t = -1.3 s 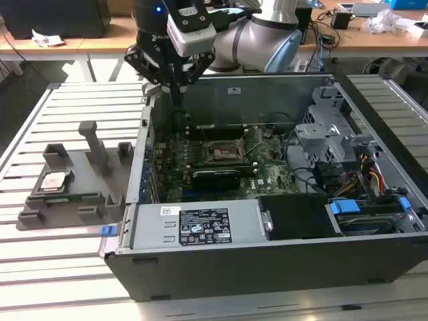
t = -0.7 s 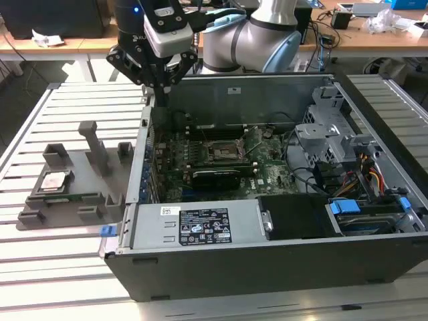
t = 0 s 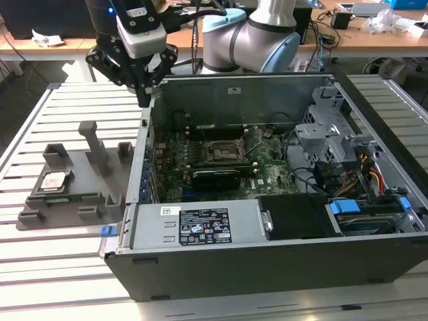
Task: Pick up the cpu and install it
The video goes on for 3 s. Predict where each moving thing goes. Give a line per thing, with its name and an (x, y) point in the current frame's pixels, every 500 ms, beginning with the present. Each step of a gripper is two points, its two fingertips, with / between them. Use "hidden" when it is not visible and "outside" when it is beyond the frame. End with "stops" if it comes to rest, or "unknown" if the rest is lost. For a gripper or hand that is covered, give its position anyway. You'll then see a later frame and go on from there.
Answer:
gripper: (150, 105)/(150, 105) (135, 105)/(134, 105) (120, 105)/(120, 105) (111, 106)/(111, 106) (98, 106)/(98, 106) (87, 105)/(86, 105) (77, 103)/(77, 103)

